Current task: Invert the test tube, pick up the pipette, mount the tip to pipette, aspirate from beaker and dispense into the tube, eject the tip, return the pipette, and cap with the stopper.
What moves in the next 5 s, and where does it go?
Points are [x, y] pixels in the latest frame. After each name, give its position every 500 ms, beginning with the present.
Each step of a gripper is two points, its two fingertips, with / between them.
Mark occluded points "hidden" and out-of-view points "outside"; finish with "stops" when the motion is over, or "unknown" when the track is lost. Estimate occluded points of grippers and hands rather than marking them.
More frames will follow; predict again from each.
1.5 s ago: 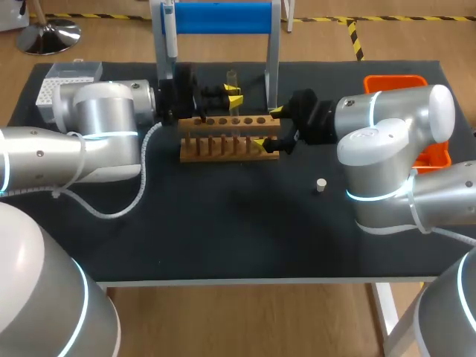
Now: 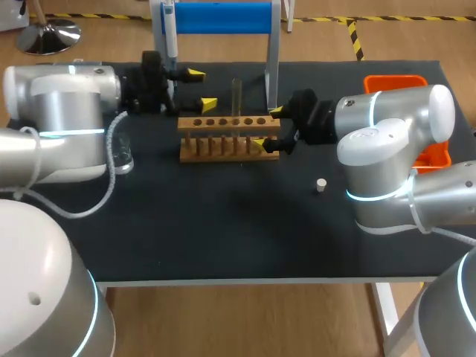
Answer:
robot's left gripper: [205, 77]/[216, 99] [164, 86]/[180, 109] [160, 87]/[176, 110] [73, 91]/[100, 106] [46, 95]/[80, 102] [50, 92]/[85, 99] [44, 91]/[79, 98] [45, 85]/[80, 90] [50, 82]/[83, 86] [56, 80]/[77, 83] [60, 81]/[76, 83]

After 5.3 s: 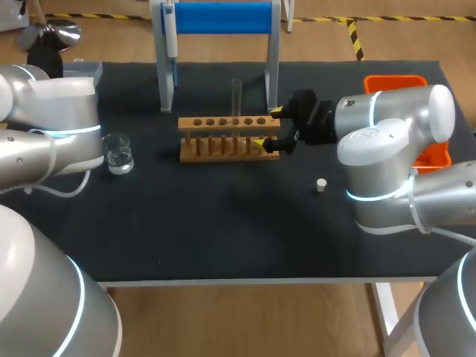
robot's left gripper: [60, 82]/[76, 83] [61, 81]/[76, 82] [63, 81]/[76, 82] [67, 82]/[76, 83] [69, 83]/[73, 83] [70, 82]/[72, 82] [68, 76]/[70, 76] [64, 67]/[67, 67] [73, 56]/[76, 57] [79, 56]/[82, 57] [97, 56]/[99, 57]

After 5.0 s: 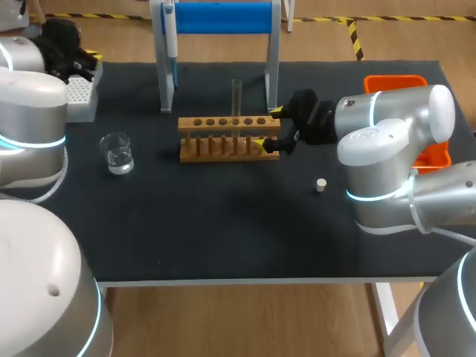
blue pipette tip: hidden [158, 88] [191, 93] [218, 98] [223, 100] stops
robot's left gripper: [97, 56]/[99, 57] [162, 73]/[163, 76] [199, 89]/[199, 91] [228, 84]/[228, 86] stops
robot's right gripper: [254, 142]/[268, 117] [254, 142]/[268, 117] [254, 142]/[268, 117] [254, 142]/[268, 117] [254, 142]/[268, 117] [258, 137]/[272, 111] [265, 129]/[271, 99] [265, 130]/[263, 101] [240, 125]/[236, 96] [218, 120]/[215, 92] [209, 116]/[207, 88]

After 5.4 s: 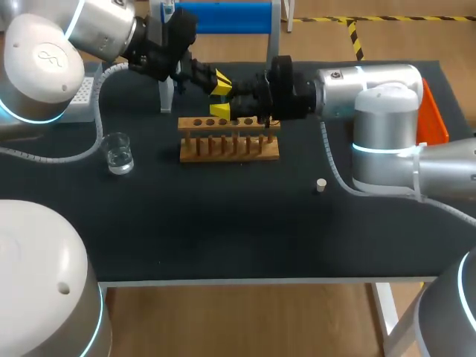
blue pipette tip: [223, 100] [223, 100] [249, 111] [300, 126] [356, 141] [368, 147] stops
robot's left gripper: [230, 86]/[231, 89] [230, 86]/[231, 89] [229, 76]/[232, 99] [228, 74]/[233, 102] [228, 74]/[233, 102] [228, 74]/[233, 102] [227, 73]/[232, 101] [164, 57]/[183, 77] [137, 48]/[165, 63] [129, 40]/[163, 51] [128, 30]/[164, 38]
robot's right gripper: [207, 108]/[206, 95] [207, 103]/[207, 101] [228, 110]/[228, 109] [288, 125]/[288, 123] [339, 140]/[339, 138] [351, 146]/[350, 144] stops

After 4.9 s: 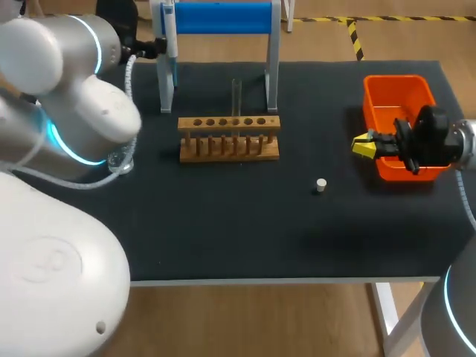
robot's left gripper: [126, 31]/[162, 40] [132, 28]/[170, 33] [143, 27]/[180, 30] [153, 24]/[185, 27] [162, 23]/[181, 25] [163, 20]/[180, 21] [162, 18]/[178, 19] [163, 17]/[176, 18] stops

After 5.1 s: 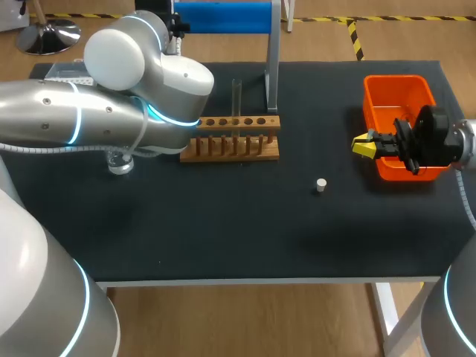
white and blue pipette: [172, 37] [177, 16] [170, 5] [163, 4] [174, 6] [191, 11] [208, 20] [225, 29] [239, 33] [245, 34] [245, 34]
robot's left gripper: [164, 15]/[174, 15] outside outside outside outside outside outside outside/[236, 4] [246, 2]/[251, 9] [252, 1]/[256, 8] [252, 1]/[256, 8]

